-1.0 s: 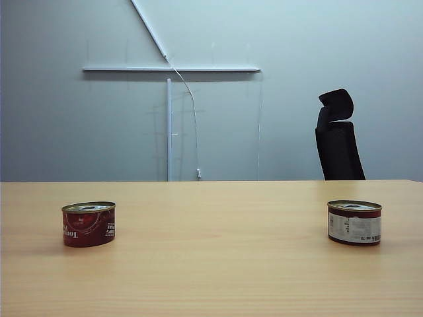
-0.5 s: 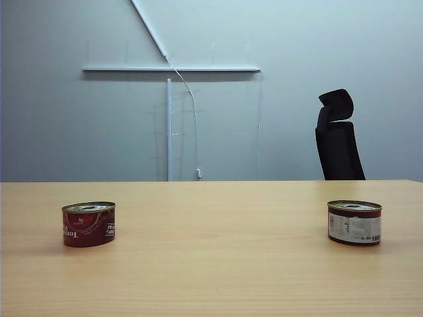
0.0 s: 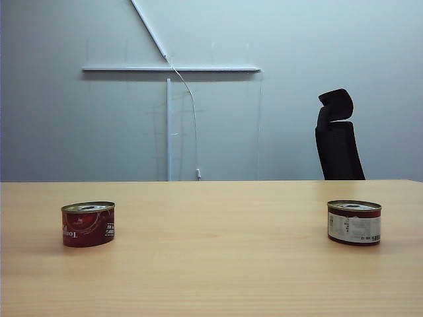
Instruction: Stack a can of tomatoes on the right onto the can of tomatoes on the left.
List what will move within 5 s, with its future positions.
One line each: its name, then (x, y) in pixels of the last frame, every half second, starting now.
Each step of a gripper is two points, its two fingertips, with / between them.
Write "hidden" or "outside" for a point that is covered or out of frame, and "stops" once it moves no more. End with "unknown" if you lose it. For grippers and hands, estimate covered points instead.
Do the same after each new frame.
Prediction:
tomato can with white label: (354, 223) (354, 223) (354, 223) (354, 223) (354, 223) (354, 223) (353, 222) (254, 148) (141, 144) (81, 172) (82, 187)
robot's left gripper: outside (31, 172)/(31, 172) (49, 172)/(49, 172) (49, 172)/(49, 172) (49, 172)/(49, 172) (49, 172)/(49, 172) (49, 172)/(49, 172) (28, 164)/(28, 164) (8, 154)/(8, 154) (4, 154)/(4, 154) (4, 154)/(4, 154)
robot's right gripper: outside outside outside (347, 177)/(396, 178) (331, 213)/(383, 200) (319, 237)/(373, 230) (327, 233)/(360, 229) (224, 143)/(251, 151) (109, 152)/(142, 160) (43, 184)/(84, 186) (50, 199)/(88, 194)

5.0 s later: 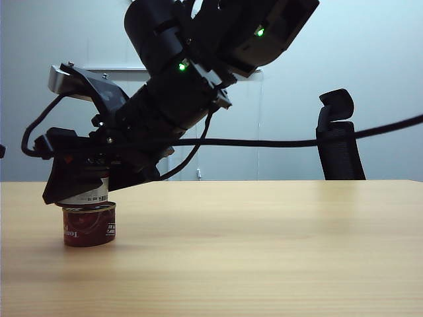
tomato can with white label: (82, 187) (87, 191) (92, 190) stops
robot's left gripper: (4, 154)/(4, 154) (4, 154)/(4, 154) (4, 154)/(4, 154) outside outside stops
robot's right gripper: (48, 198)/(87, 193) (58, 204)/(95, 197) (59, 205)/(119, 192) outside outside outside outside outside outside outside outside

